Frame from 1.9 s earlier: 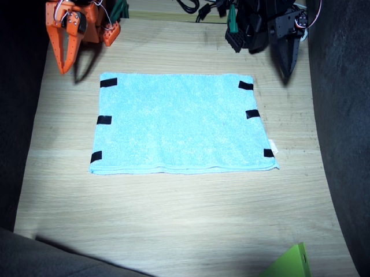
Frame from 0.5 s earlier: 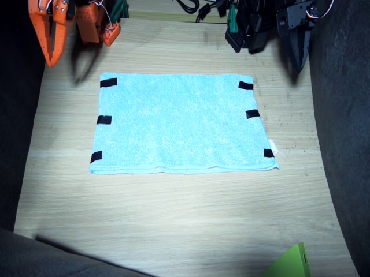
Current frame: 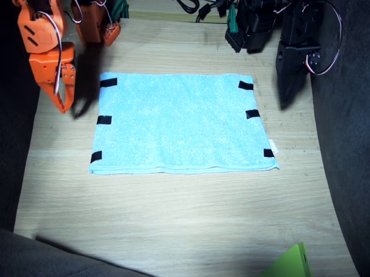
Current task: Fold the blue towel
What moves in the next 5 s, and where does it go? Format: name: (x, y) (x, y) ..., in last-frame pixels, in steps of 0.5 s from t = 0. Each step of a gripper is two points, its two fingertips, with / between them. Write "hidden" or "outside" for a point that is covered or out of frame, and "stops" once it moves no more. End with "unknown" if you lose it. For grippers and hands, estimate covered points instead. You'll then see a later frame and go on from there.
left gripper: (63, 113)/(66, 110) (87, 115)/(99, 111) (91, 116)/(103, 111) (94, 116)/(106, 110) (95, 115)/(107, 109) (96, 115)/(108, 109) (96, 114)/(108, 109) (97, 110)/(108, 104) (99, 108)/(105, 104) (99, 107)/(103, 104) (103, 103)/(108, 100)
right gripper: (282, 107)/(284, 107) (269, 113)/(279, 114) (262, 111)/(272, 114) (255, 108)/(266, 112) (251, 103)/(261, 106) (249, 102)/(258, 105) (250, 105)/(259, 108) (250, 106)/(259, 109) (250, 106)/(256, 107) (250, 105)/(255, 106) (250, 102)/(255, 102)

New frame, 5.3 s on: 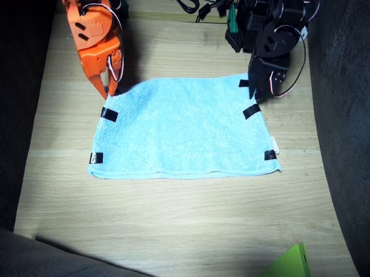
blue towel with black tape marks: (184, 129) (185, 128) (190, 127) (195, 127) (196, 128) (196, 127) (195, 127) (196, 126) (196, 125) (196, 124) (190, 124)
left gripper: (106, 99)/(111, 96) (129, 92)/(133, 89) (150, 91)/(154, 87) (170, 88)/(173, 83) (169, 84)/(174, 76) (136, 103)/(145, 92) (133, 118)/(137, 112) (148, 116)/(152, 109) (173, 78)/(176, 74) (176, 62)/(178, 58) (155, 77)/(157, 74)
right gripper: (250, 99)/(256, 100) (237, 96)/(242, 96) (228, 98)/(233, 99) (221, 100)/(226, 101) (221, 101)/(226, 102) (221, 100)/(226, 101) (221, 97)/(225, 98) (222, 96)/(227, 97) (222, 99)/(227, 101) (220, 103)/(225, 104) (204, 92)/(208, 95)

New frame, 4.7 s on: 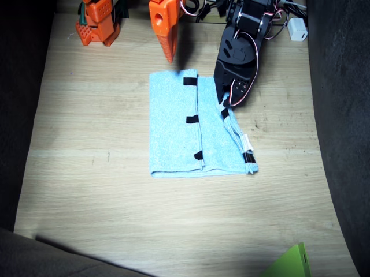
blue towel with black tape marks: (196, 125) (187, 123) stops
left gripper: (171, 63)/(172, 59) (144, 87)/(146, 84) (143, 91)/(145, 87) (132, 96)/(139, 91) (117, 100)/(125, 95) (101, 104)/(110, 99) (80, 109)/(88, 105) (65, 108)/(70, 105) (62, 94)/(64, 92) (60, 77)/(62, 75) (55, 71)/(57, 71)
right gripper: (220, 104)/(224, 105) (193, 84)/(197, 88) (187, 95)/(192, 99) (203, 90)/(206, 91) (197, 81)/(200, 82) (185, 71)/(188, 72) (228, 66)/(231, 66) (269, 73)/(272, 71) (281, 84)/(284, 83) (284, 80)/(286, 79) (286, 80)/(288, 78)

